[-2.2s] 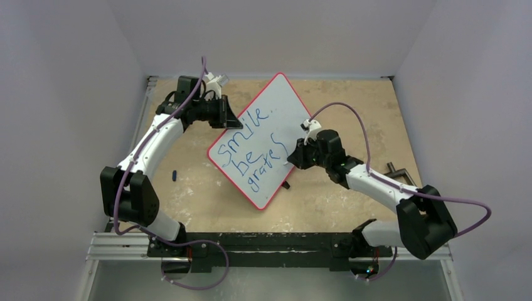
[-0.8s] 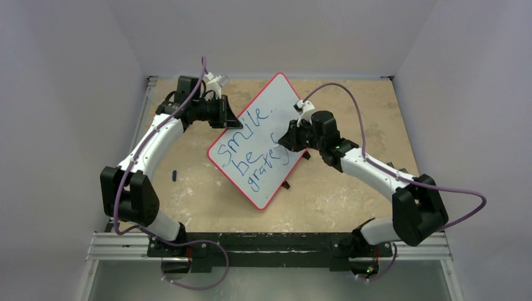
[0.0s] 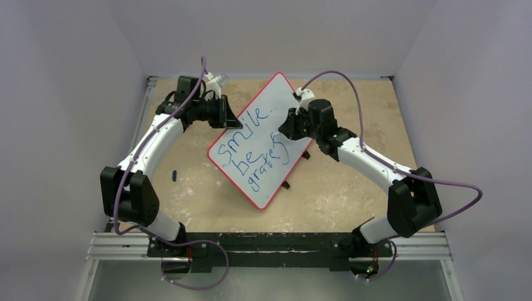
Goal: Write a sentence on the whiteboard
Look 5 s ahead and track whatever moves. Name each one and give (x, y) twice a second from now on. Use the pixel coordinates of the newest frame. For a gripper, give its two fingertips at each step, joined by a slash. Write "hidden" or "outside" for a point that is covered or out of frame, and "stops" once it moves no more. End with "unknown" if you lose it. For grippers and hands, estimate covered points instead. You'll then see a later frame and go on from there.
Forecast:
white marker pen: (283, 129) (293, 123) (291, 126) (292, 128) (293, 130) (293, 132) (293, 126) (292, 123) (294, 130) (297, 132) (300, 128)
robot's right gripper: (281, 128)/(281, 128) (291, 123)/(291, 122) (289, 126)/(290, 126) (287, 128)/(287, 128) (288, 130)/(288, 129) (290, 132)/(291, 132) (291, 129)/(291, 129) (289, 123)/(289, 123) (292, 130)/(292, 130) (295, 133)/(296, 133) (298, 128)/(299, 128)

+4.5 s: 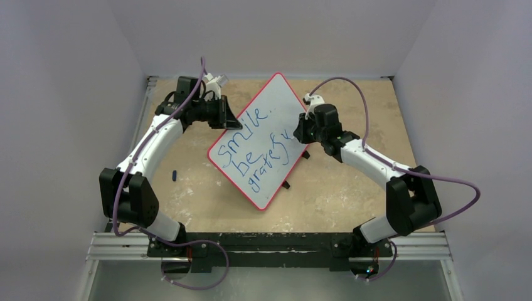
white marker pen: (298, 132) (300, 127) (293, 113) (291, 111) (292, 114) (295, 123) (299, 130) (300, 131) (301, 121) (305, 121) (314, 134)
robot's right gripper: (295, 133)/(296, 133) (298, 127)/(299, 127) (291, 110)/(291, 110) (287, 111)/(288, 111) (289, 114)/(290, 114) (292, 124)/(293, 124) (296, 132)/(296, 132) (299, 134)/(300, 134) (296, 114)/(297, 114) (305, 116)/(305, 116) (311, 131)/(312, 131)

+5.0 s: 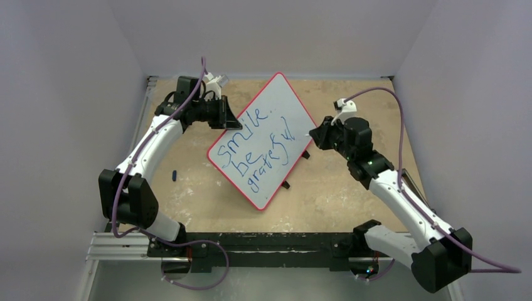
red-framed whiteboard: (263, 141) (262, 142) (261, 143) (261, 144) (261, 144) (261, 144) (261, 144) (263, 145) (273, 147) (284, 147) (284, 147)
white marker pen: (314, 134) (318, 141) (320, 145) (320, 145) (326, 139) (341, 143) (352, 160) (341, 155) (339, 148) (339, 146) (340, 142)
robot's left gripper: (241, 126)/(241, 126) (239, 127)/(240, 127) (232, 128)/(236, 128) (227, 124)/(235, 126) (225, 122)/(235, 125) (224, 124)/(235, 124) (219, 130)/(231, 129) (231, 135)/(240, 134) (254, 142)/(262, 141) (267, 138)/(276, 137) (251, 136)/(270, 137)
robot's right gripper: (312, 131)/(312, 131) (315, 139)/(316, 139) (317, 142)/(318, 142) (318, 143)/(318, 143) (322, 130)/(323, 130) (343, 137)/(344, 137) (351, 157)/(352, 157) (339, 153)/(340, 153) (338, 146)/(338, 146) (338, 144)/(339, 144) (340, 140)/(341, 141)

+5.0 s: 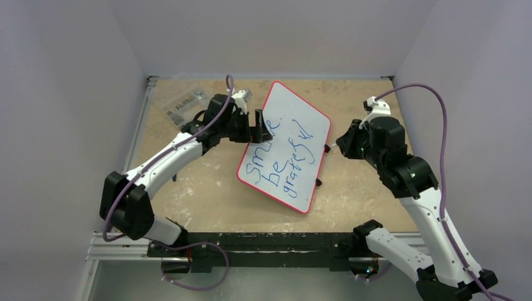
white marker pen: (340, 142) (346, 133) (330, 137) (295, 130) (287, 123) (299, 119) (311, 126) (312, 133) (315, 137) (319, 136) (321, 136)
robot's left gripper: (252, 137)/(271, 138) (220, 125)/(242, 129) (189, 149)/(214, 153) (206, 153)/(226, 160) (216, 162)/(233, 167) (229, 143)/(245, 146) (205, 136)/(225, 136) (171, 169)/(192, 160) (167, 168)/(180, 161) (167, 169)/(179, 164) (170, 173)/(181, 169)
robot's right gripper: (339, 140)/(340, 140) (347, 131)/(347, 131) (329, 134)/(329, 134) (290, 131)/(291, 131) (270, 109)/(271, 109) (302, 115)/(302, 116) (312, 124)/(312, 124) (310, 130)/(310, 130) (313, 134)/(314, 134) (318, 133)/(318, 133) (319, 133)/(319, 133)

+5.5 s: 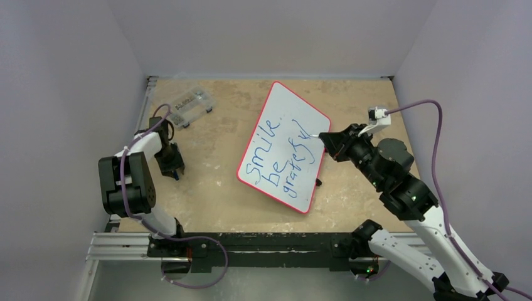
white marker pen: (323, 136) (325, 138) (327, 140) (327, 140) (327, 140) (327, 140) (328, 140) (329, 142) (325, 144) (322, 146) (322, 148)
blue marker cap: (176, 175) (178, 175) (177, 175) (182, 173) (193, 171) (197, 170) (198, 169) (198, 170) (196, 170) (194, 169) (199, 170)
robot's left gripper: (176, 177)/(182, 174) (177, 176)/(181, 174) (177, 174)/(177, 174) (183, 171)/(184, 171) (191, 162)/(194, 162) (193, 168)/(198, 167) (195, 165)/(199, 165) (203, 164)/(204, 164) (196, 154)/(206, 151) (189, 166)/(199, 158) (195, 169)/(201, 160)
robot's right gripper: (322, 133)/(322, 133) (323, 135)/(324, 135) (325, 136)/(325, 136) (326, 137)/(327, 137) (325, 136)/(326, 136) (325, 136)/(326, 136) (326, 137)/(327, 137) (327, 139)/(328, 139) (329, 140)/(329, 140) (320, 143)/(321, 143) (321, 144)/(321, 144)

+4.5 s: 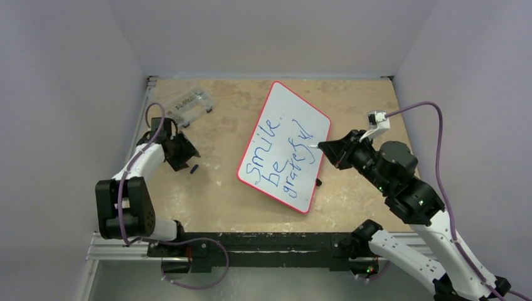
white marker pen: (322, 146) (322, 148) (321, 153) (319, 156) (318, 157) (318, 158) (319, 160) (317, 160) (315, 154) (310, 144) (305, 133)
blue marker cap: (194, 169) (200, 170) (216, 172) (219, 173) (219, 173) (221, 174) (224, 173) (225, 173) (225, 162) (220, 148) (227, 130)
robot's left gripper: (189, 165)/(199, 157) (195, 169)/(201, 160) (213, 172)/(221, 166) (216, 173)/(224, 171) (218, 170)/(222, 170) (218, 173)/(222, 173) (224, 173)/(228, 173) (226, 173)/(226, 173) (226, 163)/(226, 163) (220, 149)/(220, 149) (228, 130)/(228, 130)
robot's right gripper: (320, 143)/(321, 143) (321, 144)/(321, 144) (318, 149)/(319, 149) (316, 153)/(317, 153) (316, 154)/(317, 154) (315, 155)/(316, 155) (316, 156)/(317, 156) (315, 157)/(316, 157) (313, 152)/(314, 152) (309, 140)/(309, 140) (302, 130)/(302, 129)

